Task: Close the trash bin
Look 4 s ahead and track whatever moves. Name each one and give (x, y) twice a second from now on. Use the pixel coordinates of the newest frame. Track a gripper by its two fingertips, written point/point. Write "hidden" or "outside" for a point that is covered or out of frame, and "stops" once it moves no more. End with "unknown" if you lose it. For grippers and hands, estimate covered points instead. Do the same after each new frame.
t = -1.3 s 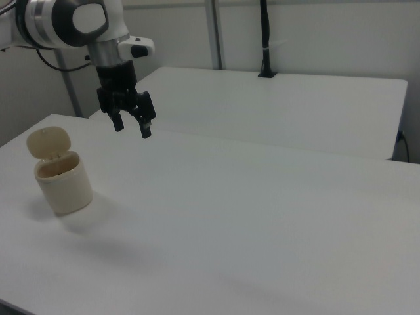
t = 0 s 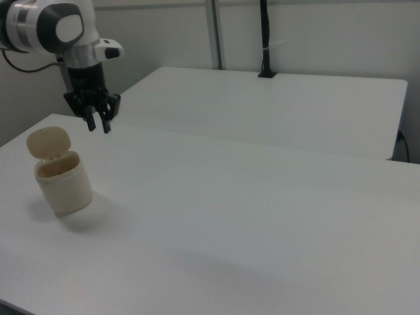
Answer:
cream trash bin lid: (49, 142) (49, 142) (49, 142) (52, 149) (55, 156) (56, 159) (56, 161) stops
gripper: (109, 132)/(94, 130) (81, 116)/(80, 116) (54, 114)/(53, 114) (50, 132)/(50, 132) (61, 151)/(60, 151) (65, 169)/(64, 169) (65, 171)/(65, 171) (66, 169)/(66, 169) (74, 154)/(72, 154)

